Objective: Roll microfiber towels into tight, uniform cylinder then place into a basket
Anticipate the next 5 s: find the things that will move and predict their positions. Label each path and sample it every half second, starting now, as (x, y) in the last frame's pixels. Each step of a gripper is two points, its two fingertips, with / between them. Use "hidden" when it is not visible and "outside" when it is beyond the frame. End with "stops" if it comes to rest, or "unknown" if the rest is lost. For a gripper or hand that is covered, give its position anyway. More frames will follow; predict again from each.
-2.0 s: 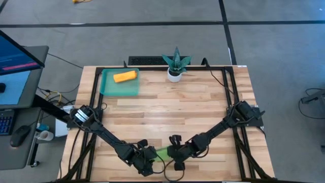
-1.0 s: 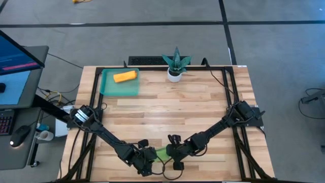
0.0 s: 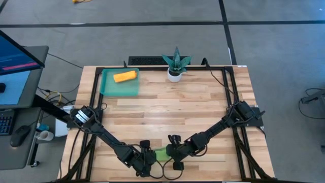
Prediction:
green microfiber towel: (162, 154) (162, 154) (162, 154) (162, 154) (162, 154) (162, 153) (157, 150) (152, 139) (139, 118) (129, 97) (124, 86)
robot's left gripper: (154, 153)/(154, 161) (158, 152)/(158, 161) (159, 151)/(158, 159) (158, 151)/(157, 158) (157, 153)/(156, 157) (157, 154)/(156, 155) (152, 150)/(152, 151) (147, 138)/(147, 140) (136, 122)/(136, 124) (125, 97)/(125, 99) (119, 89)/(119, 90)
robot's right gripper: (170, 156)/(170, 155) (169, 155)/(169, 154) (164, 154)/(164, 153) (164, 154)/(164, 153) (164, 154)/(164, 153) (164, 157)/(164, 152) (172, 153)/(172, 148) (183, 147)/(183, 142) (184, 145)/(184, 139) (183, 141)/(183, 136) (184, 128)/(185, 123)

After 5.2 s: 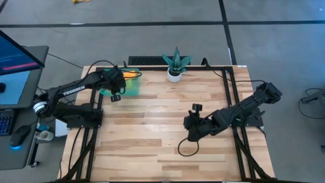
robot's left gripper: (120, 88)/(120, 89) (122, 88)/(122, 89) (123, 88)/(123, 90) (123, 86)/(123, 91) (122, 86)/(122, 90) (124, 85)/(124, 89) (125, 85)/(125, 90) (124, 83)/(126, 90) (133, 81)/(135, 88) (141, 92)/(142, 98) (138, 103)/(138, 108)
robot's right gripper: (184, 122)/(185, 118) (185, 115)/(185, 111) (185, 113)/(185, 109) (184, 113)/(185, 108) (185, 114)/(186, 109) (185, 113)/(186, 108) (186, 113)/(187, 108) (186, 113)/(187, 108) (186, 109)/(187, 105) (191, 103)/(192, 99) (199, 100)/(199, 95)

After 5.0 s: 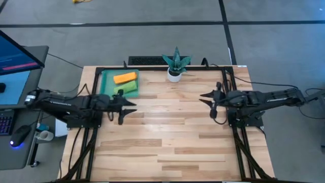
robot's left gripper: (138, 104)/(138, 108) (131, 109)/(131, 109) (126, 108)/(126, 108) stops
robot's right gripper: (199, 100)/(200, 95) (202, 102)/(203, 98) (207, 102)/(208, 97) (204, 105)/(205, 101) stops

